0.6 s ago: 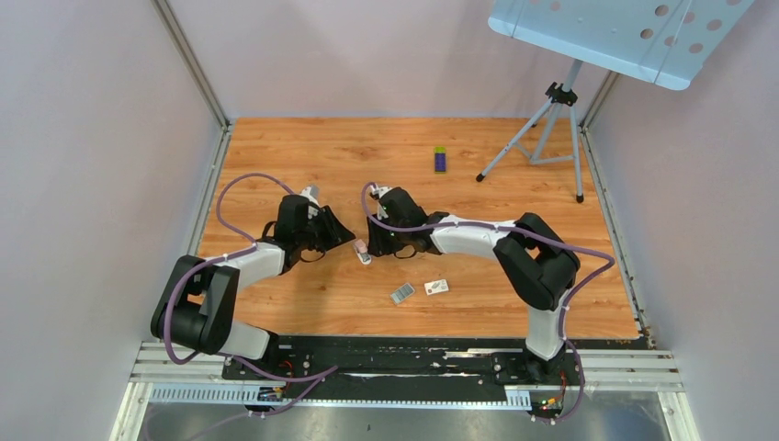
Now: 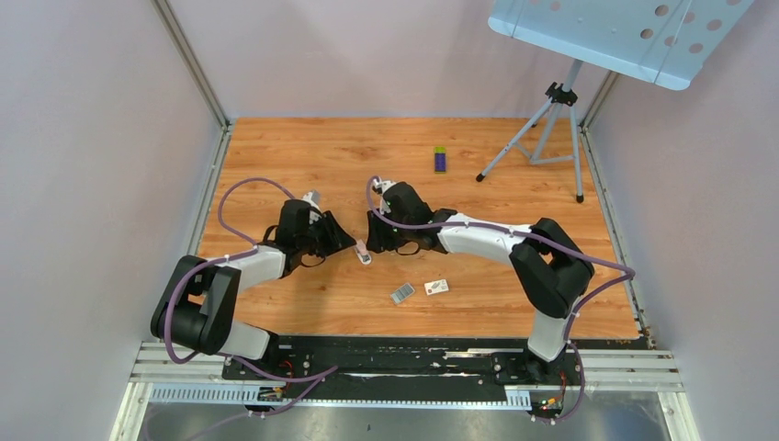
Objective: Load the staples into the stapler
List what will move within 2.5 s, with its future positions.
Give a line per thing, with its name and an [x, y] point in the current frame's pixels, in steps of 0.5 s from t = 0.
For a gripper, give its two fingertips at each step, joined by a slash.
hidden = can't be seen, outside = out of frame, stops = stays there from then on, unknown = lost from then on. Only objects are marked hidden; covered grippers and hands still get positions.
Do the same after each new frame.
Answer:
robot's left gripper: [348, 245]/[355, 241] [349, 245]/[356, 242] [352, 244]/[358, 241] [350, 244]/[358, 241] [316, 199]/[346, 196] [300, 216]/[331, 219]
robot's right gripper: [367, 247]/[377, 243] [364, 252]/[372, 249] [364, 254]/[369, 252] [366, 253]/[372, 251] [381, 236]/[409, 222] [447, 241]/[482, 227]

